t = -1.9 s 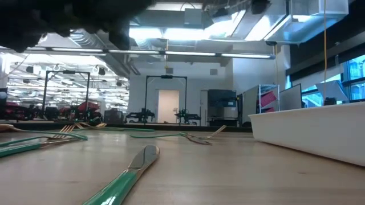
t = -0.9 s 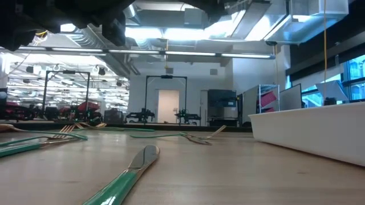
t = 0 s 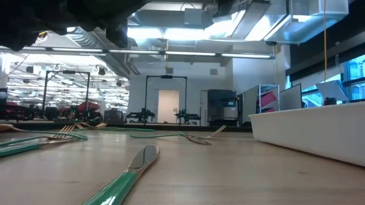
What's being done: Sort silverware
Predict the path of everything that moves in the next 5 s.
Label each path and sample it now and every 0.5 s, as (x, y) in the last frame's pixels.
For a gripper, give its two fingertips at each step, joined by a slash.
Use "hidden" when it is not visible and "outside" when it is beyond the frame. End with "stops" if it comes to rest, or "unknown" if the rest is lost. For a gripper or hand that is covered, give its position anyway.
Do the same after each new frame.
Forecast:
green-handled gold spoon: hidden hidden hidden (252, 31) (283, 61) (324, 101) hidden hidden hidden hidden hidden
robot's left gripper: outside outside outside (158, 25)/(151, 11) (159, 39)/(150, 22) (159, 40)/(150, 23) (159, 40)/(150, 23) (160, 48)/(155, 33) (115, 103)/(120, 106) (87, 119)/(97, 122) (80, 127)/(86, 129)
robot's right gripper: outside outside outside outside (311, 91)/(311, 91) (354, 116)/(354, 116) (364, 122)/outside (332, 68)/(346, 79) (261, 45)/(268, 57) (247, 60)/(253, 69) (248, 59)/(254, 68)

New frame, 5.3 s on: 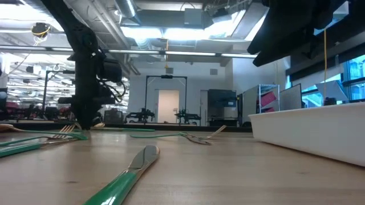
green-handled gold spoon: (92, 128) (94, 129) (94, 129) (96, 129) (98, 129) (104, 126) (115, 117) (126, 108) (128, 77) (124, 32) hidden
green-handled gold fork: (97, 128) (91, 130) stops
robot's left gripper: (81, 132)/(83, 133) (94, 124)/(94, 124) (88, 125)/(88, 125) (102, 126)/(110, 125) (89, 131)/(99, 132) (100, 118)/(107, 119) (89, 129)/(96, 130) (119, 122)/(119, 122) (139, 98)/(139, 98) (132, 24)/(132, 24) outside
robot's right gripper: (247, 55)/(252, 66) (251, 56)/(256, 67) (240, 64)/(244, 72) (225, 76)/(228, 79) (219, 87)/(223, 86) (226, 96)/(230, 94) (226, 94)/(230, 92) (238, 99)/(242, 96) (230, 97)/(236, 99) (158, 15)/(165, 30) (87, 2)/(103, 16)

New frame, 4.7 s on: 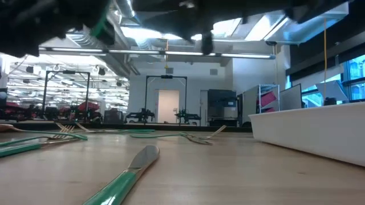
green-handled gold spoon: (111, 7) hidden hidden (248, 17) (322, 78) (345, 107) hidden hidden hidden hidden hidden
robot's left gripper: outside outside outside (132, 7)/outside (132, 6)/outside (133, 8)/outside (133, 11)/(124, 1) (132, 16)/(123, 6) (114, 42)/(99, 37) (127, 88)/(124, 86) (154, 90)/(157, 84)
robot's right gripper: (130, 10)/(141, 26) outside outside (216, 22)/(217, 22) outside outside outside (355, 61)/outside (197, 18)/(207, 37) (166, 80)/(175, 86) (196, 102)/(200, 97)

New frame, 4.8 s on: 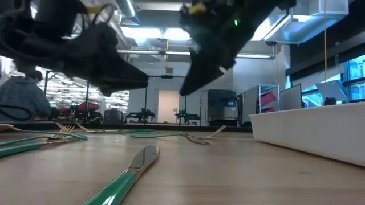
green-handled gold fork: (179, 134) (179, 134) (179, 134) (179, 134) (179, 134) (180, 134) (184, 122) (192, 59) (187, 3) hidden hidden
robot's left gripper: (148, 85)/(148, 79) (157, 94)/(160, 89) (142, 110)/(143, 108) (136, 122)/(135, 120) (154, 127)/(153, 126) (171, 145)/(172, 146) (180, 131)/(180, 131) (201, 48)/(201, 47) outside outside outside
robot's right gripper: (180, 94)/(186, 93) (204, 98)/(208, 90) (188, 85)/(193, 79) (191, 64)/(198, 59) (203, 35)/(210, 31) (199, 19)/(208, 18) outside/(260, 2) (228, 50)/(240, 57) outside outside outside

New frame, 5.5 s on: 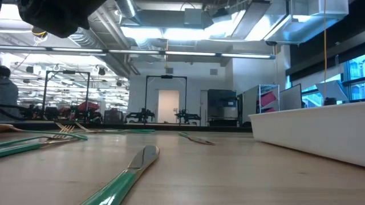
robot's left gripper: outside outside (202, 62)/(202, 57) (203, 60)/(202, 56) (202, 60)/(200, 54) (202, 60)/(200, 55) (202, 60)/(200, 55) (202, 41)/(200, 35) (131, 79)/(131, 77) (53, 110)/(57, 106) (30, 138)/(35, 134)
robot's right gripper: outside (214, 18)/(214, 18) outside outside outside outside outside (324, 59)/(333, 70) (219, 61)/(222, 65) (207, 81)/(211, 89) (199, 68)/(207, 85)

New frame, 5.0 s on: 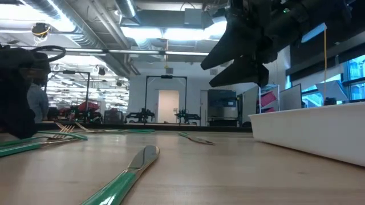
green-handled gold fork: (35, 138) (35, 138) (35, 138) (41, 138) (48, 125) (90, 81) (145, 28) (168, 15) (173, 23) (214, 40) (327, 59)
green-handled gold spoon: (38, 132) (38, 132) (42, 132) (40, 132) (39, 127) (50, 127) (67, 132) stops
green-handled gold knife: (31, 146) (31, 146) (31, 146) (31, 146) (29, 147) (25, 148) (20, 150) stops
robot's left gripper: (30, 138)/(35, 134) (38, 140)/(45, 136) (47, 137)/(51, 135) (46, 144)/(49, 144) (46, 136)/(46, 136) (75, 90)/(75, 90) (165, 15)/(165, 15) outside outside outside (155, 31)/(160, 21)
robot's right gripper: (199, 68)/(207, 85) (197, 68)/(207, 84) (199, 77)/(211, 92) (193, 103)/(206, 120) (196, 16)/(201, 40) (199, 40)/(204, 59) (185, 10)/(191, 35) (164, 15)/(179, 28) (158, 39)/(165, 42) (198, 52)/(198, 53) outside

